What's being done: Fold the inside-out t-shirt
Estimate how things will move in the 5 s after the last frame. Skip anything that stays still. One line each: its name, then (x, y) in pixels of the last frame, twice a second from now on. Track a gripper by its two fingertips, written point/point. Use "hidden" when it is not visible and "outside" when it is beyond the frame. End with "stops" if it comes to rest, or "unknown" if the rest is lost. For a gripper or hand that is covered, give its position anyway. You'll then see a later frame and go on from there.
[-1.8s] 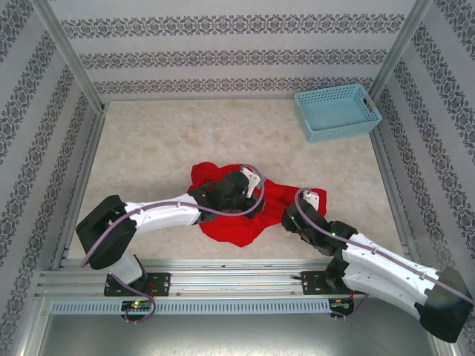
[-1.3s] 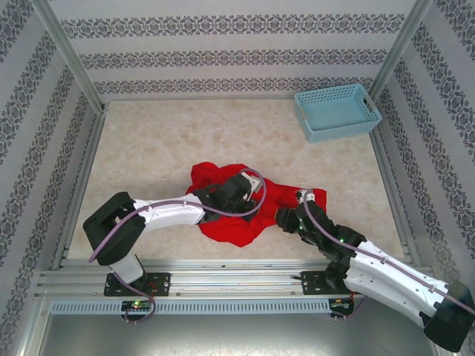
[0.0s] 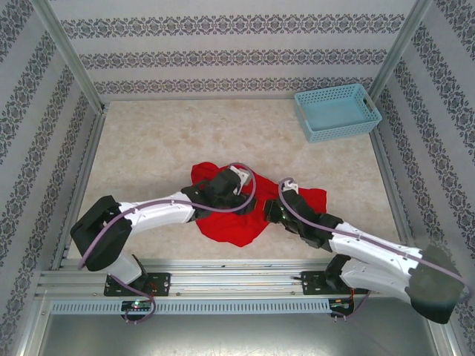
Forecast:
red t-shirt: (242, 203) (240, 203) (236, 202) (229, 200) (221, 197) (217, 197) (210, 197) (212, 198) (214, 197) stops
robot's left gripper: (241, 196)/(253, 201) (235, 174)/(255, 180) (220, 176)/(221, 176) (198, 176)/(199, 176) (198, 178)/(199, 178) (199, 179)/(200, 179) (185, 180)/(186, 180) (191, 180)/(192, 180) (195, 181)/(196, 181) stops
robot's right gripper: (266, 204)/(267, 204) (281, 220)/(281, 220) (285, 226)/(286, 226) (271, 212)/(276, 212) (278, 210)/(288, 212) (269, 210)/(270, 210) (271, 200)/(272, 200) (251, 201)/(259, 199) (271, 207)/(282, 207) (265, 213)/(273, 212) (276, 189)/(276, 188)

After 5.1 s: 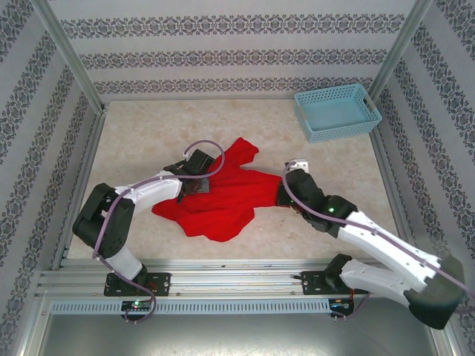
red t-shirt: (217, 195) (217, 196) (217, 196) (217, 197) (221, 192) (220, 186) (214, 182) (213, 180) stops
robot's left gripper: (196, 183)/(198, 183) (200, 184)/(201, 184) (203, 160)/(217, 160) (207, 164)/(221, 164) (216, 161)/(217, 161) (173, 103)/(173, 103) (196, 140)/(196, 140) (201, 141)/(201, 141) (194, 133)/(194, 133) (193, 135)/(193, 135) (193, 138)/(193, 138)
robot's right gripper: (282, 184)/(283, 184) (283, 186)/(296, 187) (271, 201)/(286, 202) (270, 201)/(271, 201) (287, 194)/(287, 194) (284, 157)/(285, 157) (277, 202)/(283, 202) (257, 197)/(274, 191) (234, 189)/(246, 180) (234, 176)/(242, 170) (221, 169)/(229, 163)

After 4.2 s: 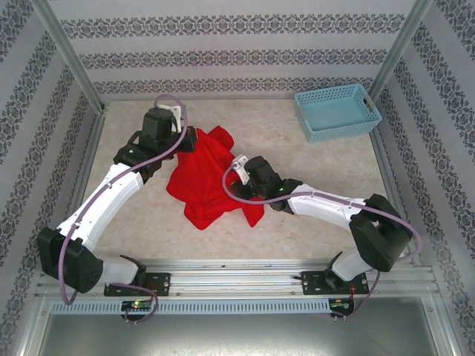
red t-shirt: (212, 179) (212, 178) (213, 178) (205, 173) (192, 165) (205, 171) (237, 185) (250, 182) (249, 168) (247, 158) (246, 166)
robot's left gripper: (194, 133)/(194, 133) (192, 137)/(192, 137) (193, 138)/(193, 138) (186, 136)/(186, 136) (147, 90)/(147, 90) (234, 112)/(235, 112) (199, 155)/(224, 157) (182, 217)/(201, 214) (201, 213)/(202, 213) (140, 117)/(140, 116) (152, 122)/(152, 122)
robot's right gripper: (233, 184)/(242, 177) (232, 170)/(241, 164) (219, 170)/(227, 164) (221, 166)/(222, 166) (192, 144)/(192, 143) (254, 164)/(254, 164) (304, 172)/(304, 172) (306, 178)/(306, 178) (310, 177)/(310, 177) (346, 130)/(347, 130) (321, 147)/(321, 148)

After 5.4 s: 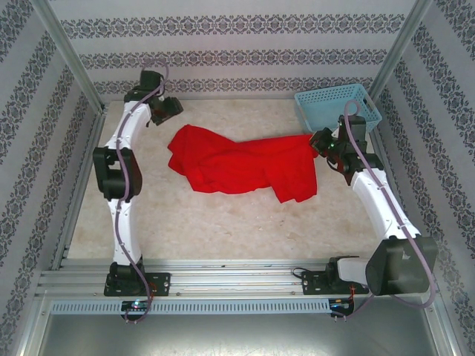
red t-shirt: (246, 164) (247, 165) (248, 165) (248, 165) (241, 154) (236, 155) (236, 163) (237, 167) stops
robot's left gripper: (165, 117)/(177, 111) (190, 159)/(209, 159) (190, 168)/(203, 168) (190, 170)/(191, 170) (122, 118)/(122, 118) (140, 121)/(140, 121) (151, 140)/(151, 139) (151, 136)/(151, 136) (152, 140)/(152, 140) (152, 140)/(152, 140) (150, 136)/(150, 136)
robot's right gripper: (314, 138)/(314, 139) (312, 142)/(312, 143) (314, 147)/(314, 147) (314, 148)/(315, 148) (341, 129)/(341, 129) (331, 129)/(332, 129) (296, 129)/(296, 129) (295, 130)/(308, 135) (288, 166)/(298, 169) (293, 175)/(296, 175) (300, 164)/(300, 164)

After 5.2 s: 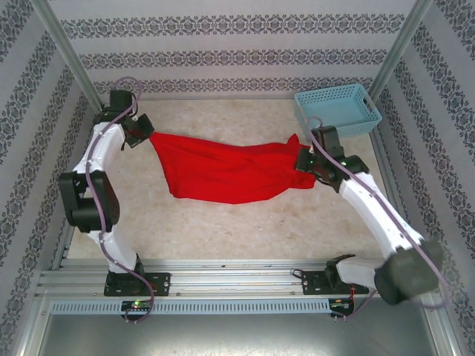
red t-shirt: (233, 169) (248, 165) (237, 158) (227, 107) (224, 65) (232, 118) (239, 143) (247, 169) stops
robot's left gripper: (148, 134)/(148, 134) (120, 125)/(120, 125) (129, 96)/(129, 96) (134, 56)/(134, 56) (108, 18)/(108, 17) (165, 149)/(165, 149) (159, 185)/(159, 184) (153, 210)/(160, 202) (153, 219)/(167, 212) (161, 227)/(168, 223) (168, 227)/(173, 225)
robot's right gripper: (302, 159)/(302, 159) (370, 144)/(371, 144) (384, 100)/(385, 100) (340, 27)/(340, 28) outside (310, 156)/(310, 156) (318, 203)/(318, 203) (330, 224)/(330, 225) (334, 223)/(335, 224) (334, 220)/(335, 221) (333, 217)/(334, 218)

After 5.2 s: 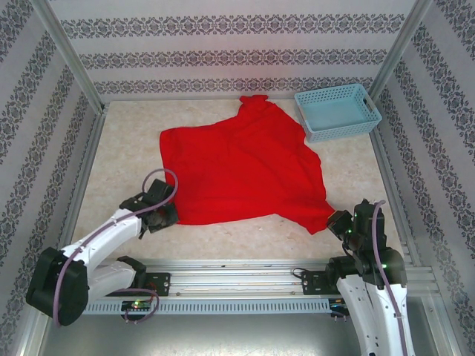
red t-shirt: (249, 168) (248, 165) (248, 177) (248, 180) (243, 182) (241, 183) stops
robot's left gripper: (170, 219)/(170, 219) (161, 214)/(164, 213) (162, 214)/(163, 214) (190, 219)/(199, 219) (168, 229)/(177, 226) (154, 170)/(171, 161) (150, 147)/(164, 139) (156, 151)/(161, 147) (152, 145)/(153, 145) (152, 141)/(152, 141) (153, 147)/(153, 147)
robot's right gripper: (334, 216)/(334, 216) (347, 211)/(347, 211) (348, 219)/(348, 219) (348, 207)/(358, 219) (311, 195)/(323, 204) (281, 169)/(296, 174) (266, 153)/(281, 156) (262, 152)/(277, 156) (262, 168)/(276, 172) (256, 167)/(271, 170) (244, 149)/(258, 153)

